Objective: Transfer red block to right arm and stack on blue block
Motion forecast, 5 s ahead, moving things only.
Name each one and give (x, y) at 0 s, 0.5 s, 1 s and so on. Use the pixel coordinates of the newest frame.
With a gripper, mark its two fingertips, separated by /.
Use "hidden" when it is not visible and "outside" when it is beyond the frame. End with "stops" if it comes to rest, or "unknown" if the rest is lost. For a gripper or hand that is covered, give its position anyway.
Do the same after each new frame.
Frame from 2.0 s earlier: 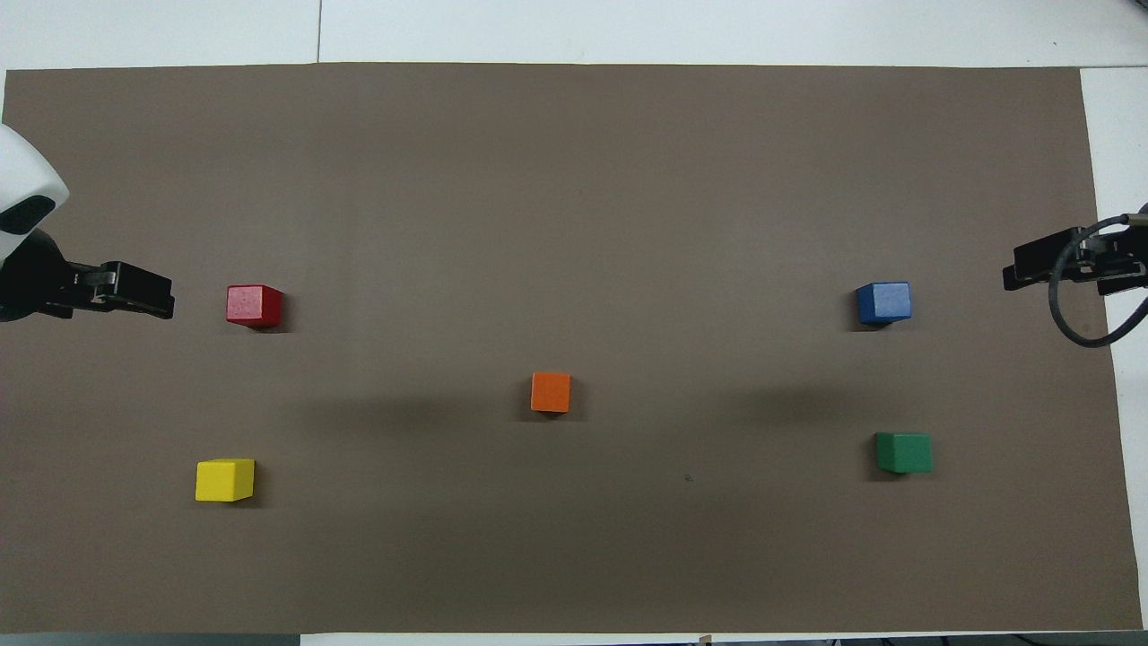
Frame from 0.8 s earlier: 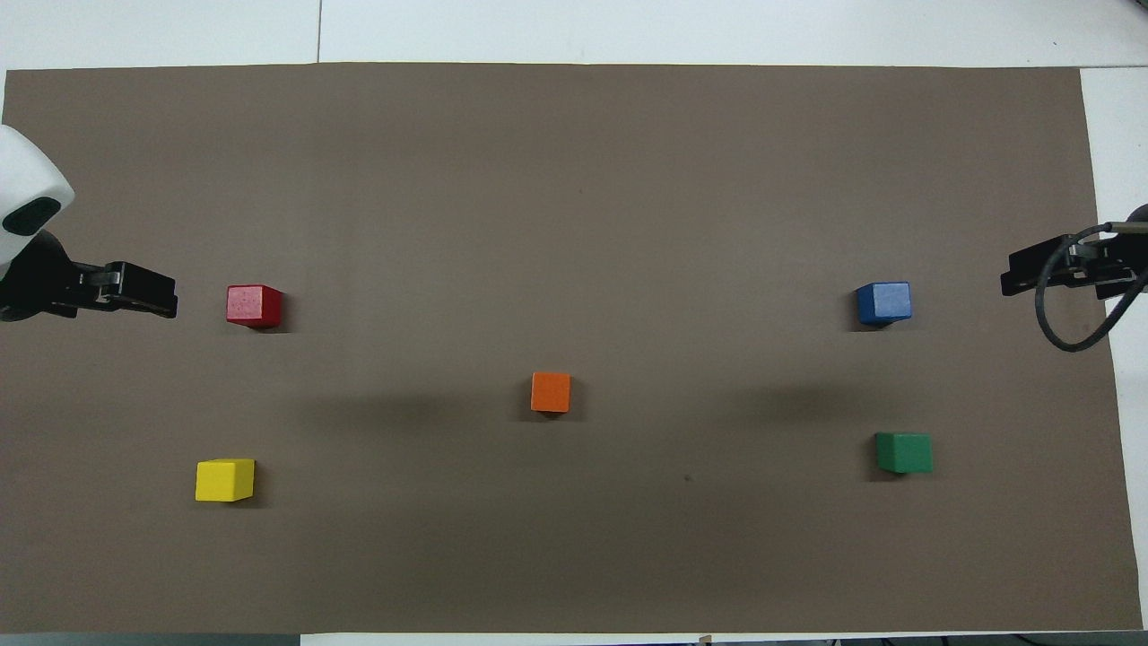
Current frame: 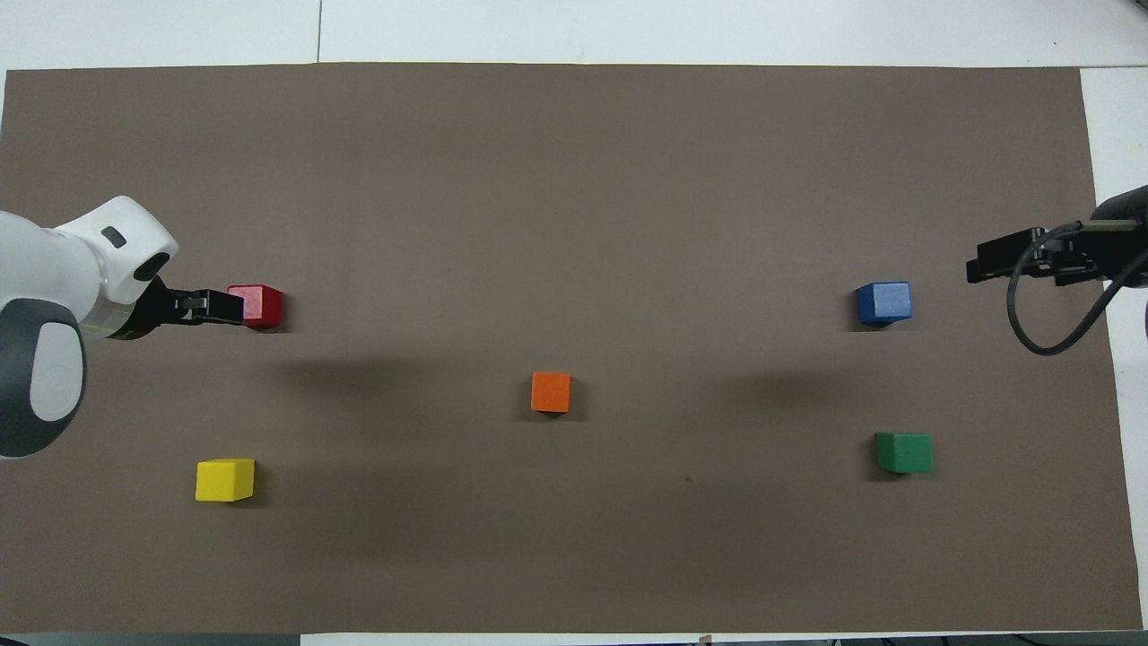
red block: (255, 307) (255, 307) (255, 307) (252, 306) (244, 305) (281, 297) (309, 297) (337, 296) (345, 288) (352, 280) (365, 284)
robot's left gripper: (225, 310)/(147, 312) (257, 303)/(187, 305) (273, 302)/(207, 304) (270, 314)/(232, 318) (258, 298)/(218, 318) (337, 274)/(305, 317) (337, 274)/(305, 317) (368, 273)/(340, 321) (371, 269)/(345, 318) (371, 269)/(345, 318) (391, 246)/(373, 298)
robot's right gripper: (1055, 275)/(973, 272) (862, 276)/(829, 269) (747, 245)/(758, 224) (676, 243)/(722, 214) (616, 254)/(666, 222) (587, 262)/(636, 229) (573, 277)/(620, 247) stops

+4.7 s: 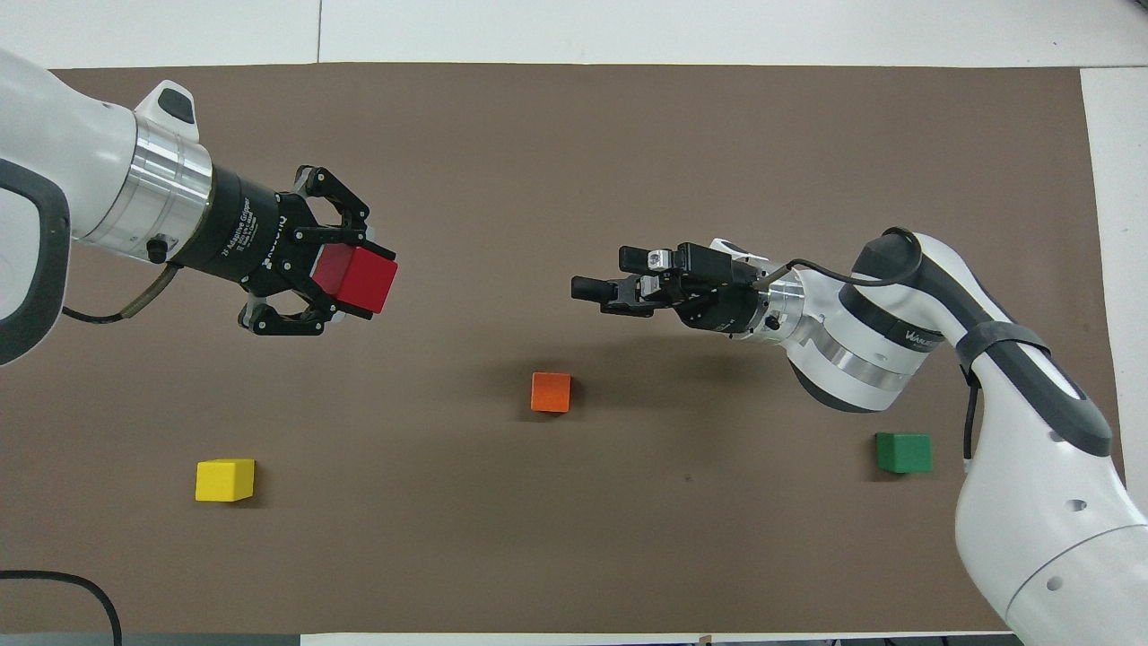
red block: (355, 276) (373, 289) (392, 300) (463, 267) (531, 240) (572, 273) (572, 273) (579, 284) stops
robot's left gripper: (384, 253)/(364, 305) (415, 260)/(401, 314) (416, 268)/(407, 323) (493, 198)/(508, 252) (544, 208)/(563, 257) (583, 244)/(598, 294) (588, 245)/(604, 294) (588, 254)/(603, 303) (589, 255)/(603, 303) (589, 255)/(603, 304) (594, 250)/(614, 331)
robot's right gripper: (575, 284)/(620, 257) (570, 284)/(613, 258) (570, 284)/(612, 258) (570, 283)/(611, 257) (563, 287)/(600, 261) (563, 286)/(600, 261) (553, 289)/(584, 267) (553, 285)/(575, 269) (553, 285)/(575, 270) (553, 285)/(575, 269) (540, 286)/(557, 273)

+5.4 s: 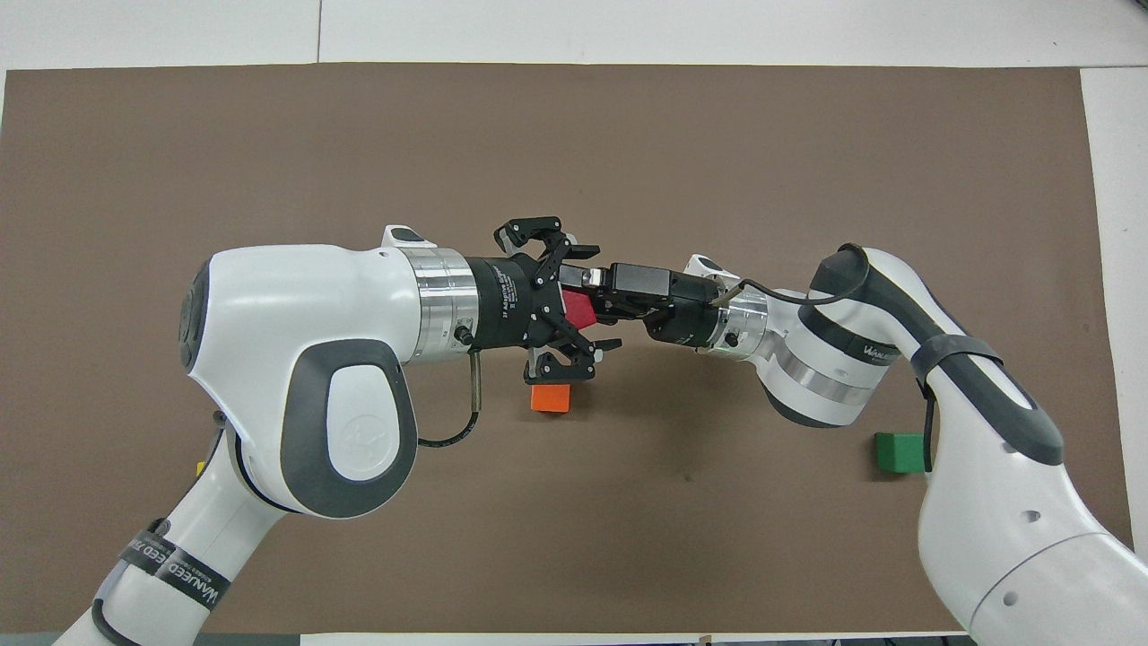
red block: (570, 301) (567, 295) (667, 273) (787, 289) (860, 309) (929, 313) (978, 297) (982, 290) (961, 276) (935, 276) (920, 288)
robot's left gripper: (589, 245)/(610, 331) (462, 252)/(467, 350) (297, 288)/(270, 377) (217, 310)/(139, 360) (158, 304)/(62, 323) (185, 277)/(92, 290) (207, 306)/(111, 314) (191, 306)/(97, 315) (168, 296)/(66, 305) (156, 285)/(52, 295) (154, 283)/(50, 294)
robot's right gripper: (539, 287)/(556, 273) (547, 274)/(561, 260) (648, 255)/(650, 239) (781, 278)/(772, 260) (882, 305)/(847, 297) (940, 279)/(897, 278) (990, 270)/(949, 275) (987, 260)/(946, 266) (968, 253)/(926, 252) (948, 252)/(907, 249) (935, 264)/(895, 261)

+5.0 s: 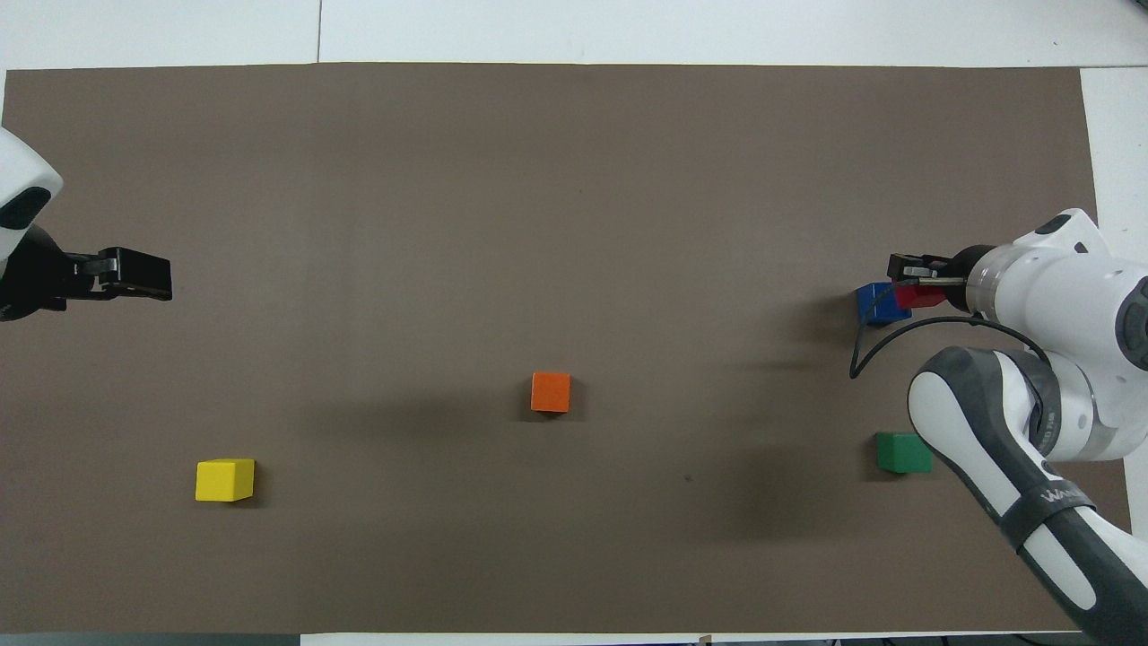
red block: (920, 287) (910, 294) stops
robot's right gripper: (935, 264)/(895, 261) (928, 271)/(889, 266) (919, 273)/(880, 268) (916, 277)/(878, 272) (917, 277)/(879, 272) (918, 277)/(880, 272) (935, 282)/(876, 273) (987, 271)/(917, 258) (1034, 282)/(954, 265) (1075, 282)/(987, 270) (1108, 269)/(1015, 256)

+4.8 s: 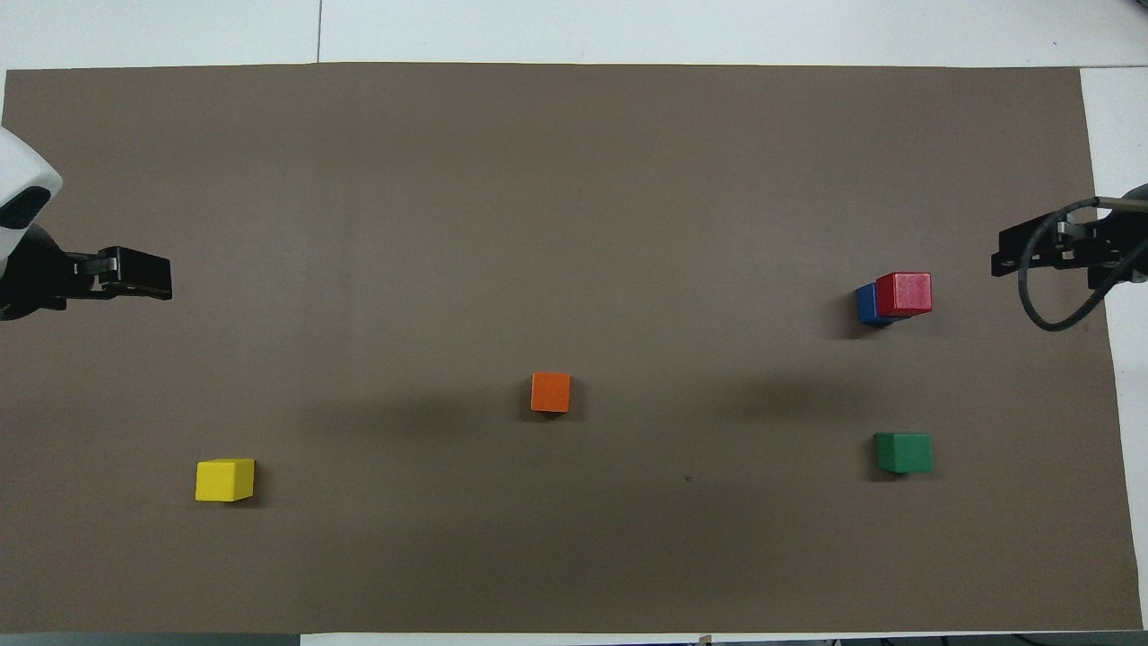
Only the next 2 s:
robot's right gripper: (1103, 272)/(1011, 259) (1110, 267)/(1017, 255) (1134, 263)/(1038, 250) stops

